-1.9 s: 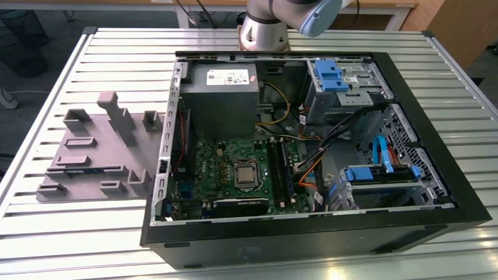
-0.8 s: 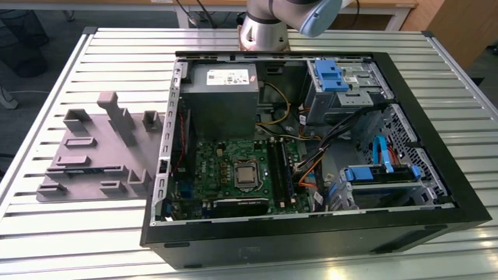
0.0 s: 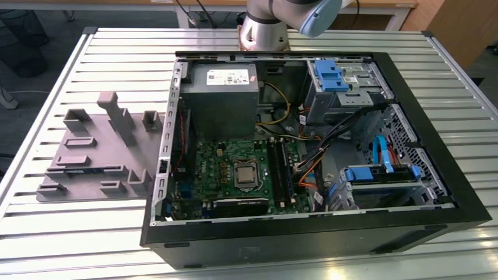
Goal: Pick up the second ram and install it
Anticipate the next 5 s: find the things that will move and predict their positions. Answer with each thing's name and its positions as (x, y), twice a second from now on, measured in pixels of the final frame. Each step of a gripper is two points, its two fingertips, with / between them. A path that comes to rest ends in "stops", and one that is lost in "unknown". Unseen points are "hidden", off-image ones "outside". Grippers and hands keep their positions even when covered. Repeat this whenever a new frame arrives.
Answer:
gripper: outside outside outside outside outside outside outside (0, 122)/(0, 123) (4, 122)/(3, 122) (6, 123)/(5, 123) (10, 118)/(1, 129)

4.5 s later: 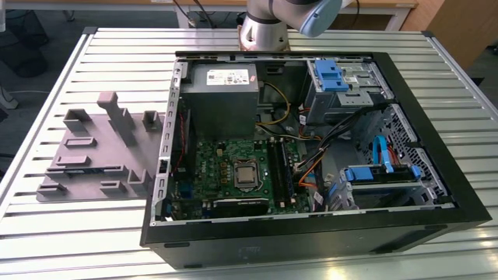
gripper: (6, 123)/(5, 123) (10, 118)/(1, 129) (12, 112)/outside (13, 110)/outside (13, 110)/outside (14, 111)/outside (17, 113)/outside (19, 114)/(1, 139) (21, 116)/(3, 140) stops

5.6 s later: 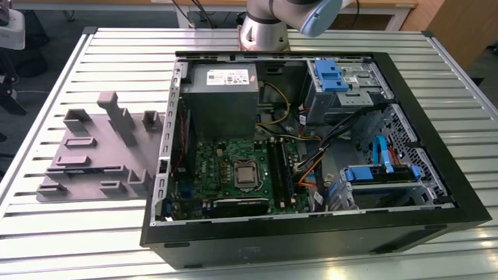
gripper: (24, 118)/(7, 143) (24, 119)/(8, 143) (25, 120)/(8, 144) (25, 120)/(9, 145) (26, 121)/(10, 145) (27, 122)/(11, 146) (28, 123)/(12, 147) (29, 124)/(12, 147) stops

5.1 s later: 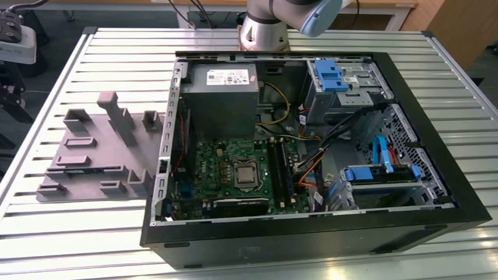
gripper: (31, 126)/(15, 150) (32, 127)/(17, 151) (33, 128)/(18, 152) (34, 129)/(20, 153) (36, 130)/(22, 154) (38, 131)/(24, 155) (40, 133)/(26, 156) (42, 134)/(28, 157) (43, 135)/(30, 158) (43, 139)/(33, 157) (45, 140)/(34, 158)

